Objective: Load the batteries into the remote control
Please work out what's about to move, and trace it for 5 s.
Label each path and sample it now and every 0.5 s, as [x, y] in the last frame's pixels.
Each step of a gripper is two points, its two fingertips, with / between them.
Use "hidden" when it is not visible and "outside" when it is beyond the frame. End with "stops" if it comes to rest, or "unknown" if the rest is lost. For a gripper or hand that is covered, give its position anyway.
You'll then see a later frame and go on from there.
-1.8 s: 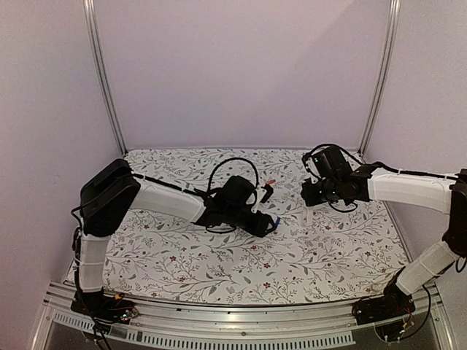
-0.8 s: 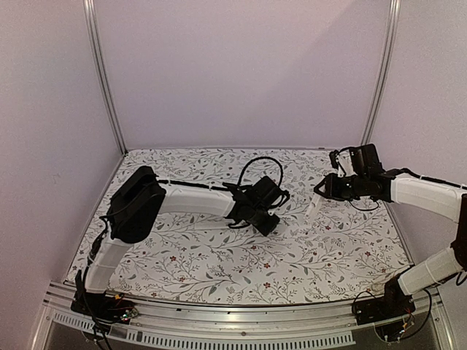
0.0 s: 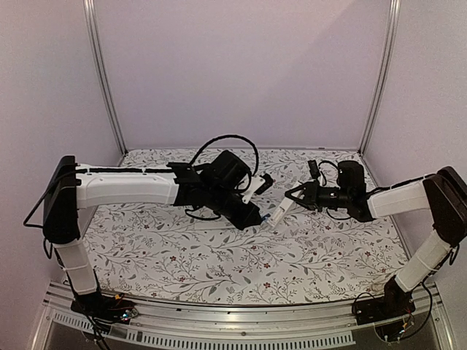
white remote control: [285, 206] [279, 205] [277, 204] [277, 203] [277, 203] [275, 203] [272, 204] [268, 207] [262, 210] [261, 213] [259, 215]
blue battery: [265, 217] [265, 217] [266, 216] [266, 215] [267, 214] hidden hidden hidden [256, 223] [254, 227] [252, 231]
robot's left gripper: [258, 220]/[259, 222] [260, 223]/[262, 224] [260, 219]/[262, 220] [261, 220]/[262, 220] [261, 218]/[264, 220] [262, 216]/[266, 220] [259, 211]/[269, 219] [250, 195]/[264, 209] [240, 215]/[241, 234] [247, 226]/[246, 239] [250, 231]/[249, 241]
robot's right gripper: [287, 194]/[289, 196] [279, 194]/[281, 197] [278, 193]/[278, 195] [277, 194]/[277, 197] [277, 194]/[277, 198] [275, 195]/[275, 198] [275, 193]/[275, 196] [273, 193]/[273, 197] [263, 199]/[262, 202] [258, 203]/[258, 207] [258, 205]/[257, 208]

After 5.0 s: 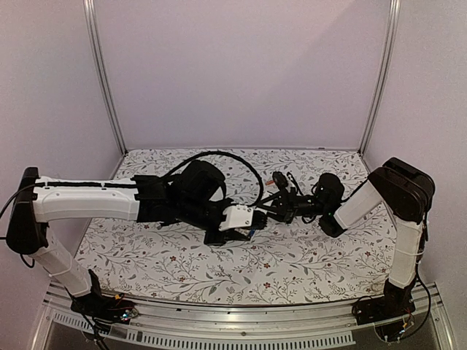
white remote control: [259, 215] [259, 215] [259, 215] [258, 215] [258, 217] [258, 219] [282, 215] [292, 212] [304, 207] [316, 202] [323, 203]
blue battery: [252, 231] hidden hidden hidden hidden [252, 229] [277, 226] [283, 228] [280, 229] [272, 229] [273, 228]
robot's left gripper: [250, 230]/[249, 241] [252, 232]/[250, 239] [253, 233]/[252, 238] [254, 234]/[253, 238] [254, 232]/[254, 238] [242, 196]/[247, 211] [230, 211]/[241, 219] [238, 209]/[252, 217] [241, 211]/[256, 220] [261, 210]/[262, 229] [273, 221]/[270, 237]
robot's right gripper: [258, 205]/[257, 208] [257, 206]/[256, 209] [257, 206]/[256, 210] [255, 208]/[255, 211] [254, 208]/[254, 211] [259, 207]/[260, 210] [280, 205]/[285, 204] [291, 206]/[297, 203] [289, 203]/[294, 200] [314, 192]/[320, 191] [322, 195]/[327, 195]

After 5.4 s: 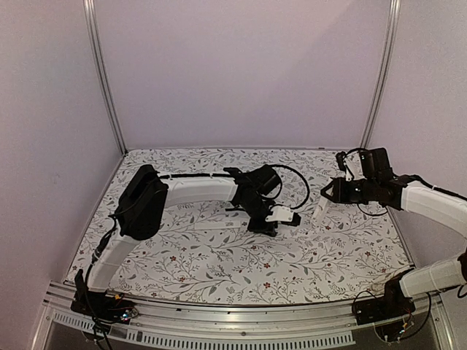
white remote control: [323, 203] [320, 204] [316, 208] [311, 210] [304, 209] [287, 204] [282, 204] stops
blue battery: hidden hidden hidden hidden hidden [262, 197] [271, 198] [275, 203] [276, 207] stops
robot's left gripper: [275, 228]/[273, 237] [264, 237]/[263, 239] [244, 242]/[244, 248] [239, 242]/[239, 248] [240, 239]/[241, 240] [259, 200]/[260, 201] [268, 201]/[269, 202] [274, 204]/[275, 205] [274, 208]/[275, 209] stops
robot's right gripper: [323, 192]/[327, 192] [321, 192]/[325, 193] [314, 198]/[318, 199] [312, 199]/[316, 200] [305, 198]/[308, 199] [288, 194]/[291, 196] [281, 193]/[285, 195] stops

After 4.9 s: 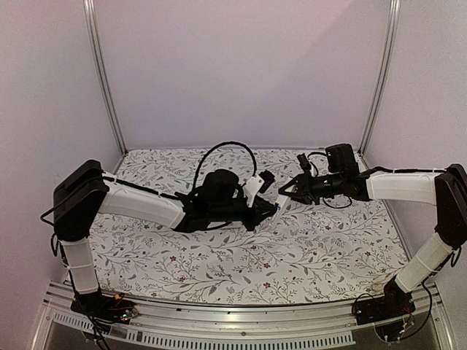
white remote control: [282, 203] [281, 203] [281, 200] [283, 191] [285, 183] stops
blue battery: [276, 207] [274, 208] [273, 208] [275, 199] [276, 192] stops
robot's left gripper: [273, 208]/[275, 210] [272, 208]/[275, 212] [264, 205]/[276, 216] [249, 197]/[270, 201] [258, 201]/[272, 188] [264, 201]/[275, 185] [267, 198]/[276, 181] [268, 198]/[276, 185] [270, 196]/[275, 187] [270, 195]/[274, 188] [264, 198]/[271, 188]
robot's right gripper: [280, 191]/[283, 194] [280, 191]/[283, 194] [280, 190]/[283, 193] [286, 183]/[288, 185] [288, 171]/[290, 174] [288, 172]/[290, 175] stops

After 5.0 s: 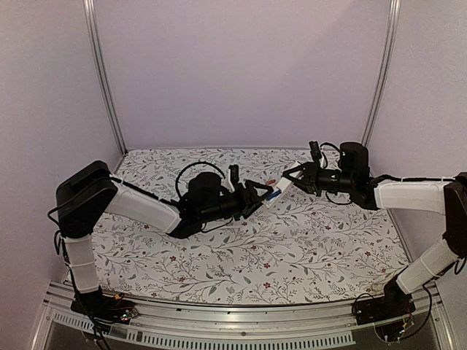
robot's left gripper: [263, 198]/[271, 188] [256, 193]/[274, 186] [262, 199]/[282, 195] [263, 200]/[280, 199] [265, 197]/[280, 197] [266, 196]/[278, 197] [266, 196]/[277, 196] [265, 196]/[277, 195] [258, 200]/[277, 195] [258, 199]/[275, 188] [262, 200]/[277, 189]

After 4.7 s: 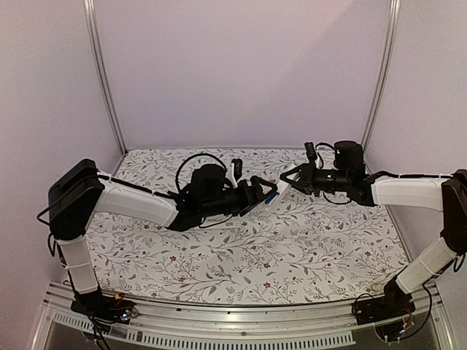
white remote control: [282, 187] [282, 186] [281, 187] [281, 188] [280, 186] [281, 181] [283, 178] [282, 186] [276, 195] [269, 199] [263, 202]
blue battery: [271, 198] [271, 198] [270, 199] [270, 200] [268, 196] hidden [274, 187] [272, 196] [266, 207] [258, 213] [251, 219]
robot's left gripper: [261, 199]/[276, 187] [263, 201]/[276, 190] [264, 199]/[277, 189] [265, 198]/[275, 190] [266, 195]/[274, 187] [267, 189]/[273, 182] [258, 188]/[271, 182] [250, 182]/[268, 187] [260, 194]/[278, 205] [260, 195]/[271, 201] [253, 206]/[261, 209]
robot's right gripper: [282, 177]/[284, 180] [282, 176]/[285, 179] [281, 177]/[284, 179] [281, 178]/[284, 181] [281, 175]/[284, 178] [284, 169]/[285, 173] [288, 164]/[289, 167] [287, 173]/[289, 176] [272, 187]/[274, 189] [265, 189]/[267, 191] [278, 183]/[285, 189]

